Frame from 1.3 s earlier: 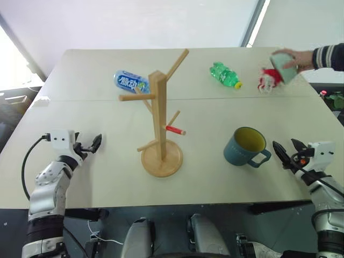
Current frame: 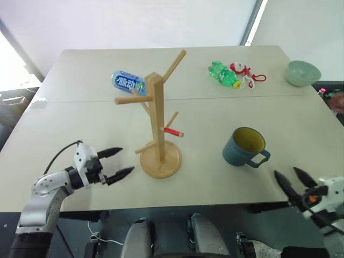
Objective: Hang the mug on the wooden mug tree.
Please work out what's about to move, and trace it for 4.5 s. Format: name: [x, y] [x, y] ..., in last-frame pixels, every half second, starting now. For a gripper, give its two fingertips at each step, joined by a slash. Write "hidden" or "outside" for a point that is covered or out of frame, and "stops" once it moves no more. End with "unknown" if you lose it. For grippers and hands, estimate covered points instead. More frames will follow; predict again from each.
blue mug with yellow interior: [246, 147] [246, 145] [246, 144] [243, 146] [220, 159] [191, 169] [178, 162] [169, 154] [170, 152] [170, 151]
left gripper: [123, 148]/[134, 167] [140, 162]/[147, 188] [153, 171]/[158, 204] [159, 171]/[164, 205] [148, 159]/[156, 188] [131, 144]/[141, 170] [130, 136]/[138, 162] [135, 132]/[141, 160] [135, 135]/[142, 163] [111, 133]/[124, 148]
right gripper: [274, 170]/[293, 167] [254, 162]/[273, 158] [253, 157]/[273, 154] [255, 153]/[265, 152] [235, 151]/[238, 147] [207, 145]/[208, 139] [195, 135]/[195, 129] [184, 128]/[184, 123] [182, 133]/[185, 114] [214, 126]/[223, 113]

